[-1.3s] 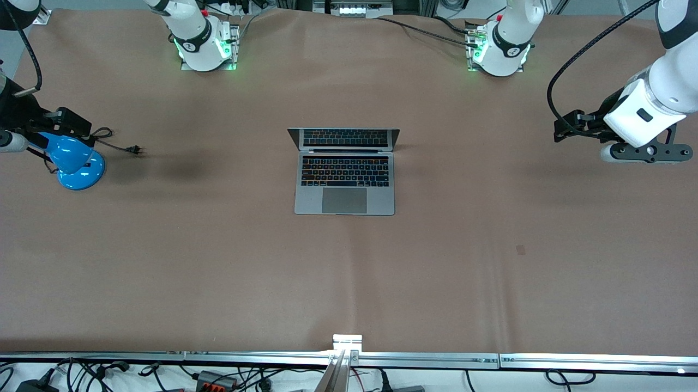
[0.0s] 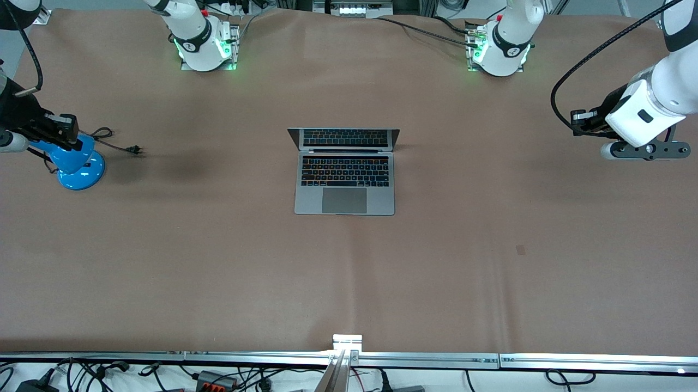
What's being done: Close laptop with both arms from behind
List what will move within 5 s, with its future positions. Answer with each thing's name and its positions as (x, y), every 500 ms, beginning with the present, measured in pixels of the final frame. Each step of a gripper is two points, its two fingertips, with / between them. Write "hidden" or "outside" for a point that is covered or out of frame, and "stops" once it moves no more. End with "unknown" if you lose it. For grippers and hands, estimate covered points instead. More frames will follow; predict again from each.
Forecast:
robot's left gripper: (576, 131)/(576, 131) (557, 129)/(558, 129) (452, 131)/(453, 131) (408, 108)/(408, 108) (395, 120)/(395, 120) (387, 140)/(387, 140) (387, 165)/(387, 165) (388, 177)/(388, 177) (390, 182)/(390, 182) (385, 188)/(385, 188) (390, 189)/(390, 189)
robot's right gripper: (70, 148)/(80, 147) (138, 142)/(138, 142) (215, 123)/(216, 123) (274, 103)/(275, 103) (304, 107)/(304, 107) (296, 127)/(296, 127) (296, 148)/(296, 148) (296, 180)/(296, 180) (302, 193)/(302, 193) (304, 197)/(304, 197) (305, 198)/(305, 198)

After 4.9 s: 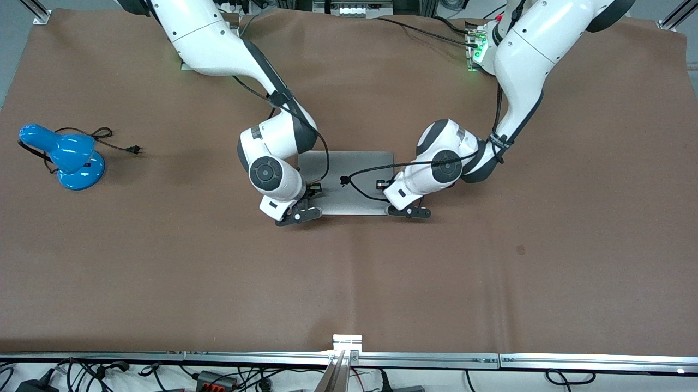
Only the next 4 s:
robot's left gripper: (386, 189)/(386, 189) (420, 172)/(421, 172) (521, 151)/(522, 151) (566, 143)/(596, 147) (564, 147)/(607, 149) (563, 144)/(607, 146) stops
robot's right gripper: (306, 197)/(306, 197) (289, 209)/(289, 209) (234, 199)/(235, 199) (174, 205)/(200, 205) (96, 202)/(139, 205) (43, 195)/(85, 197) (47, 181)/(89, 183) (59, 153)/(100, 154) (54, 138)/(95, 139)

